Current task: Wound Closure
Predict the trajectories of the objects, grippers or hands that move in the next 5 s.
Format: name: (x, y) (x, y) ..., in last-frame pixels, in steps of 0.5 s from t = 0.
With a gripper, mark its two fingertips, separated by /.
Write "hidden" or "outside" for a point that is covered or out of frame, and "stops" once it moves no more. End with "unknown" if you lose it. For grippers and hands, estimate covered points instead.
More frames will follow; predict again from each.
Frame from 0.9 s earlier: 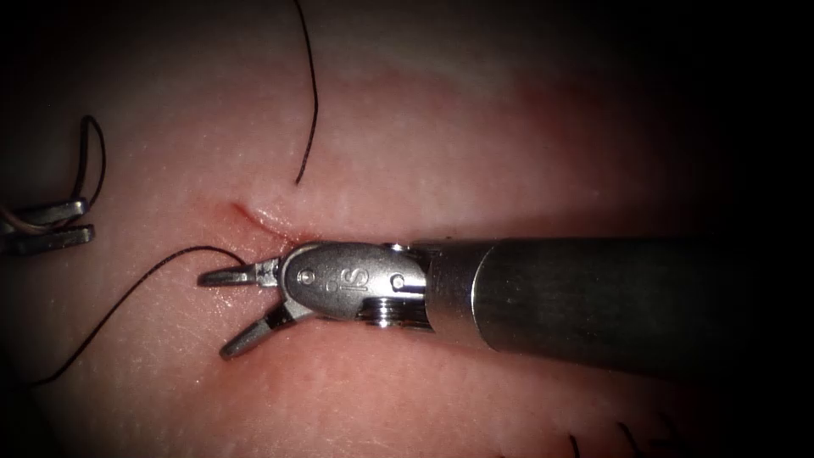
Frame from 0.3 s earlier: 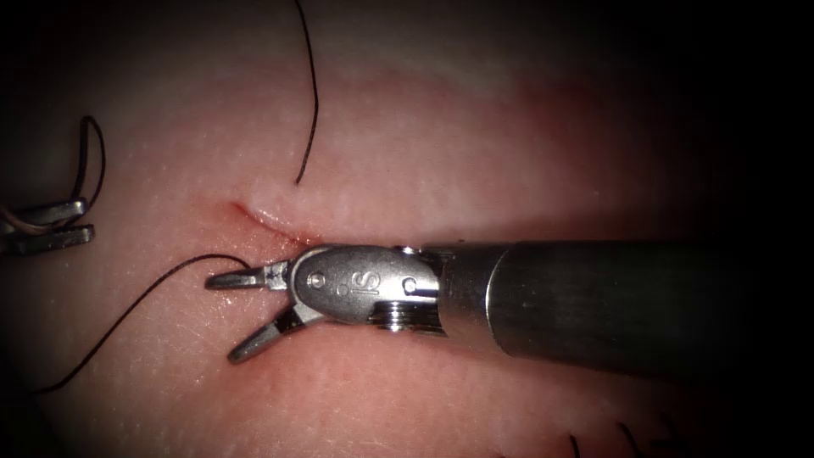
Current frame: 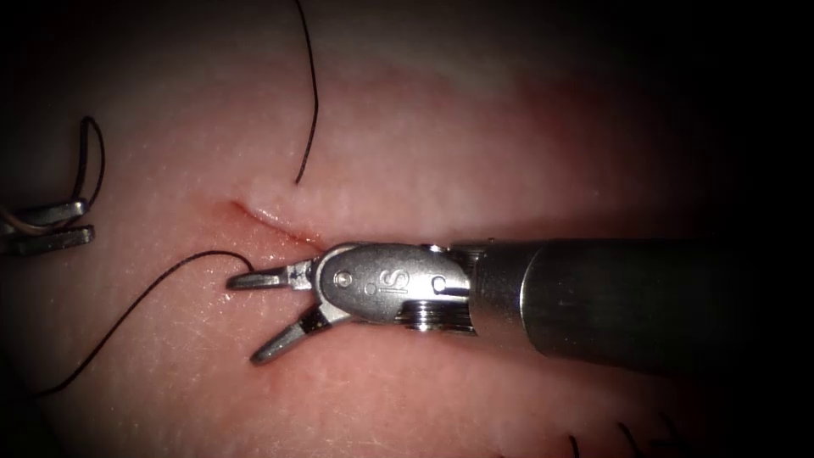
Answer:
black suture thread: (216, 252) (216, 248) (216, 248) (217, 257) (218, 265) (226, 283) (235, 303) (230, 303) (227, 304) (233, 299) (244, 290)
right gripper: (228, 284)/(252, 361) (248, 257)/(276, 333) (237, 221)/(261, 295) (232, 242)/(249, 291) (228, 263)/(236, 288) (206, 320)/(212, 334) (164, 395)/(170, 407) (86, 447)/(92, 449) outside outside outside

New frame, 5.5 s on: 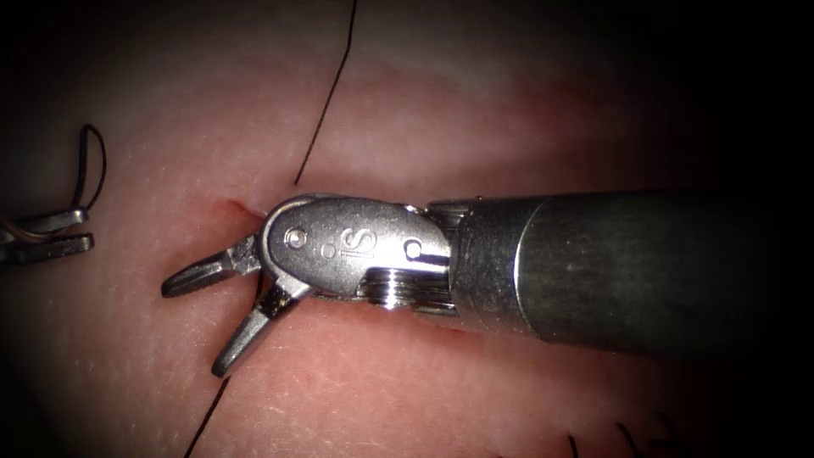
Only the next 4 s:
black suture thread: (254, 280) (256, 280) (257, 280) (257, 280) (237, 274) (229, 291) (226, 298) (225, 301) (221, 303)
right gripper: (163, 291)/(218, 374) (231, 219)/(272, 301) (259, 189)/(292, 269) (225, 222)/(259, 299) (225, 263)/(238, 290) (205, 313)/(213, 328) (144, 388)/(153, 403) (89, 442)/(98, 454) (45, 456)/(53, 456)

